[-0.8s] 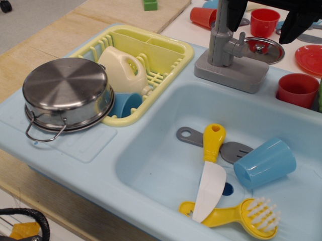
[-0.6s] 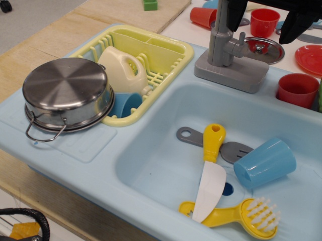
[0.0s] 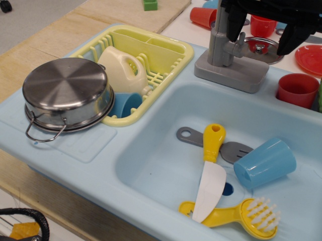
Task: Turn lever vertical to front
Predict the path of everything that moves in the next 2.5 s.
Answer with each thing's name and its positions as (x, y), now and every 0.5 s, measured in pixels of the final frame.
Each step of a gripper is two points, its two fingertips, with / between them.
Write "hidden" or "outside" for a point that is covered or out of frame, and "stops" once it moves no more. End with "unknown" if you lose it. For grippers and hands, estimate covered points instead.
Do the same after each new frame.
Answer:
black robot gripper: (232, 41)/(280, 55) (235, 43)/(263, 50) (234, 48)/(251, 52) (232, 52)/(241, 54) (208, 102)/(213, 102) (204, 107)/(209, 108)

